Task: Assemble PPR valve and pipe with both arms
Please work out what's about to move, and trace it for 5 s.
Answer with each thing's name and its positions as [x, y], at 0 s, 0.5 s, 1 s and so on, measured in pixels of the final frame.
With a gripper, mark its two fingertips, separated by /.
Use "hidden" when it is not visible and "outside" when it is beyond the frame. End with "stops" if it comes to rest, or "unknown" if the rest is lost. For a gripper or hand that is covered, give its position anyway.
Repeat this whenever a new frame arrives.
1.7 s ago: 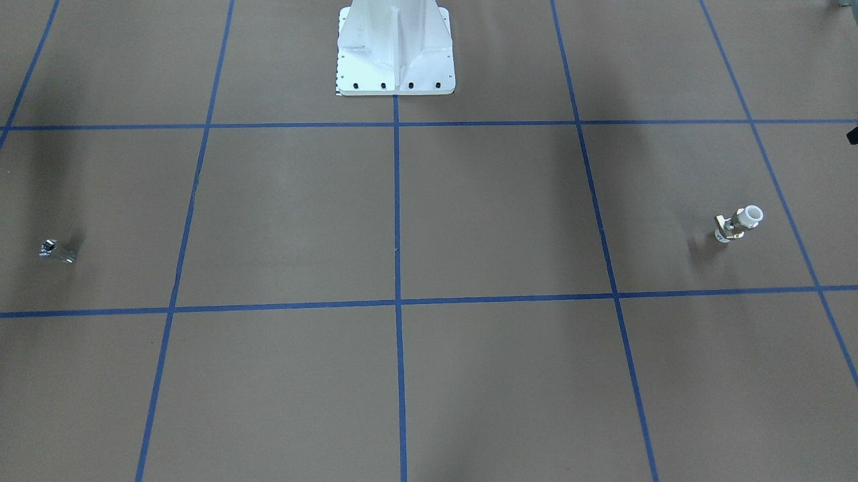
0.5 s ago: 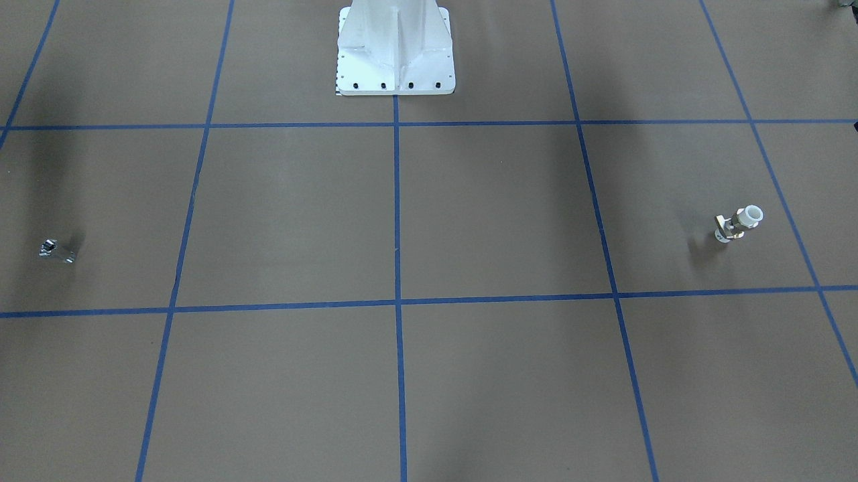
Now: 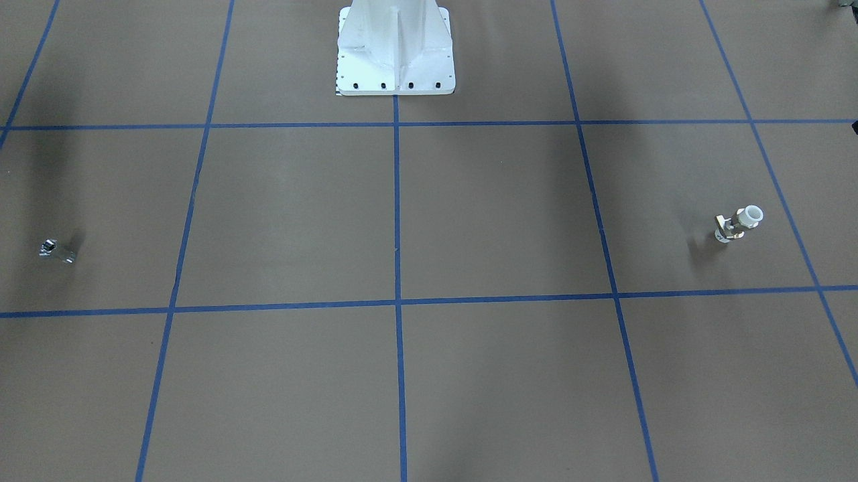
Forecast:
white PPR valve with brass body: [737, 224] [737, 224] [737, 224] [737, 224] [737, 224] [737, 224] [737, 224] [736, 225] [658, 221] [556, 216] [468, 220]
robot's left gripper: outside outside/[829, 147] [816, 177]/[770, 175] [779, 205]/[736, 204] [767, 210]/[731, 209] [766, 214]/[731, 213] [764, 216]/[733, 215] [756, 216]/[739, 215] [721, 212]/[701, 211] [587, 200]/[566, 198] [479, 209]/[459, 209]

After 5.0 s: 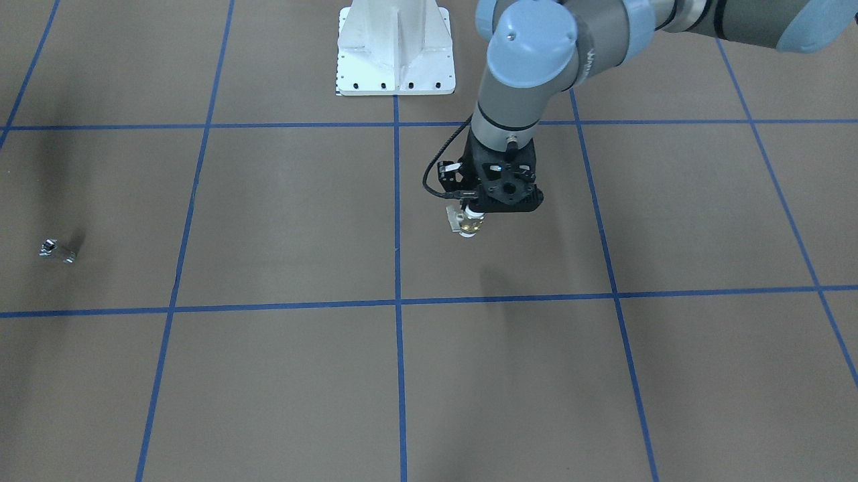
white PPR valve with brass body: [468, 220] hidden hidden hidden hidden hidden hidden hidden hidden [394, 260] [394, 260]
robot's left gripper: [486, 206]/[465, 206] [431, 243]/[410, 244] [407, 254]/[387, 255] [408, 253]/[388, 255] [408, 252]/[389, 254] [409, 251]/[390, 253] [410, 251]/[390, 253] [418, 252]/[386, 254] [428, 246]/[386, 248] [503, 223]/[460, 222] [545, 213]/[503, 211]
robot's right gripper: outside outside outside outside outside outside outside outside outside [6, 203]/outside [40, 227]/outside

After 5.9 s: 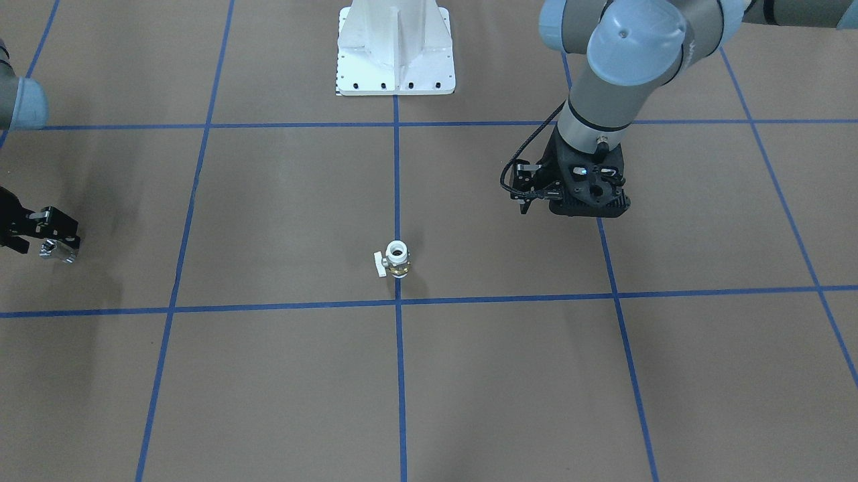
small chrome pipe fitting: [56, 250] [56, 250] [56, 250] [56, 250] [56, 250] [57, 250] [80, 255] [136, 268] [207, 268] [293, 256] [379, 243]
robot's left gripper: [569, 212]/[526, 210] [568, 213]/[526, 210] [569, 213]/[525, 210] [568, 212]/[525, 210] [568, 212]/[525, 210] [568, 212]/[525, 210] [569, 211]/[526, 209] [583, 206]/[540, 203] [620, 203]/[577, 197] [669, 205]/[623, 197] [690, 207]/[635, 195]
robot's right gripper: [65, 252]/[16, 257] [66, 258]/[21, 262] [64, 256]/[21, 260] [64, 256]/[22, 260] [61, 257]/[26, 260] [59, 258]/[28, 260] [57, 258]/[42, 260] [95, 274]/[79, 275] [236, 275]/[220, 272] [345, 252]/[328, 250] [396, 243]/[380, 241]

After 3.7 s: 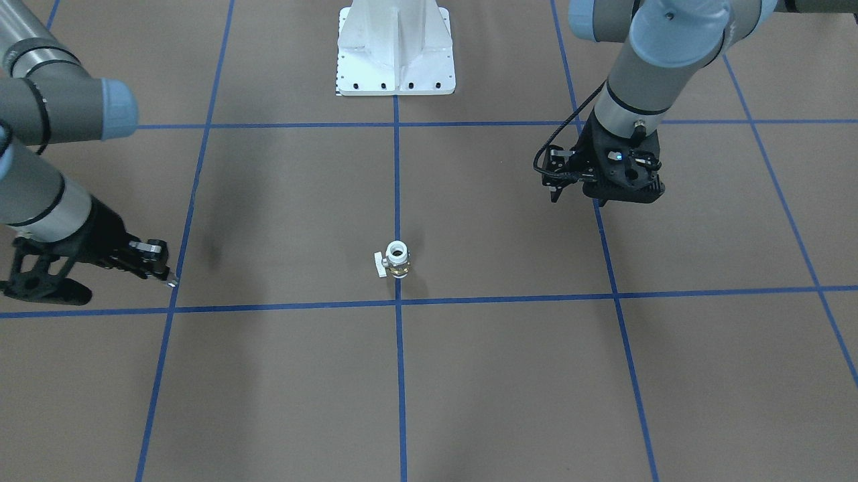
small chrome pipe fitting: [164, 274] [250, 262] [336, 249] [394, 241] stops
robot's left gripper: [600, 202]/[557, 198] [642, 205]/[599, 198] [687, 206]/[632, 194] stops
robot's right gripper: [158, 282]/[142, 281] [299, 265]/[283, 263] [375, 243]/[358, 241] [403, 243]/[387, 241] [402, 246]/[386, 244] [401, 247]/[385, 245] stops

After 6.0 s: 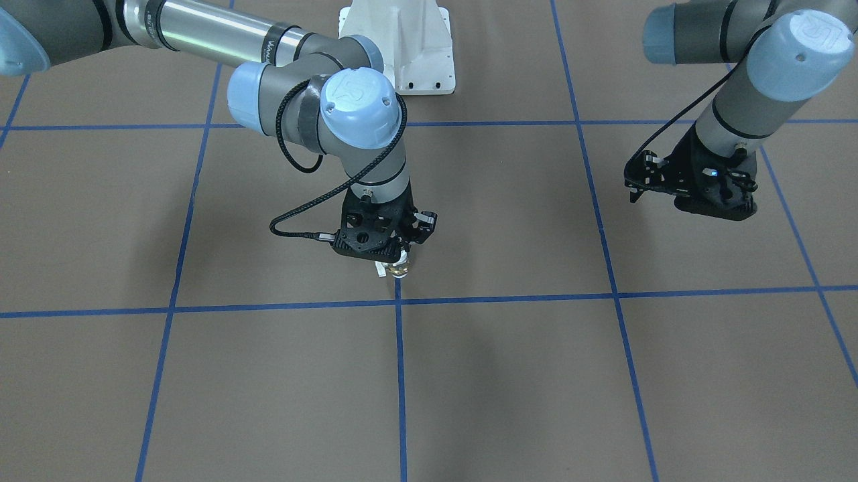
robot's left gripper: [691, 209]/[635, 198] [691, 209]/[636, 198] [690, 208]/[635, 197] [698, 201]/[642, 189] [759, 199]/[704, 185] [853, 190]/[799, 172] outside/[826, 166] outside/[840, 166] outside/[849, 166] stops
robot's right gripper: [405, 254]/[388, 251] [413, 255]/[380, 250] [424, 246]/[371, 239] [333, 221]/[279, 219] [159, 225]/[99, 229] outside outside outside outside outside outside

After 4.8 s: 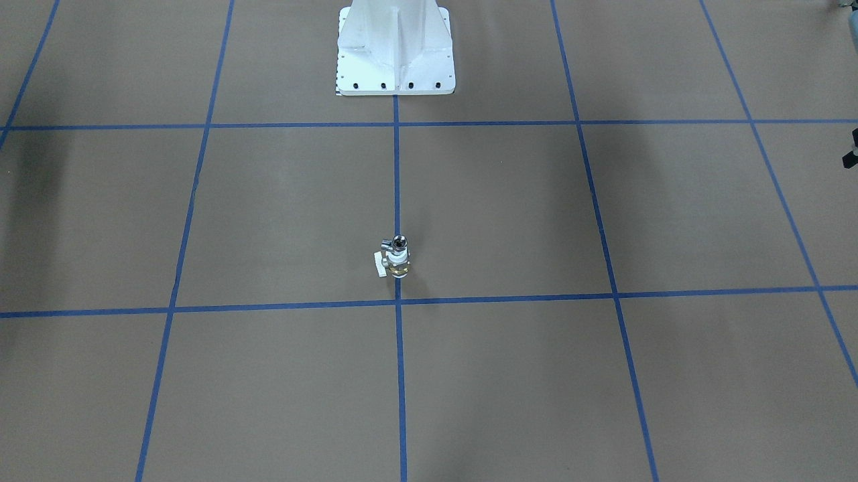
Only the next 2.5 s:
robot's left gripper: outside/[849, 164] outside/[849, 164] outside/[852, 165] outside outside outside

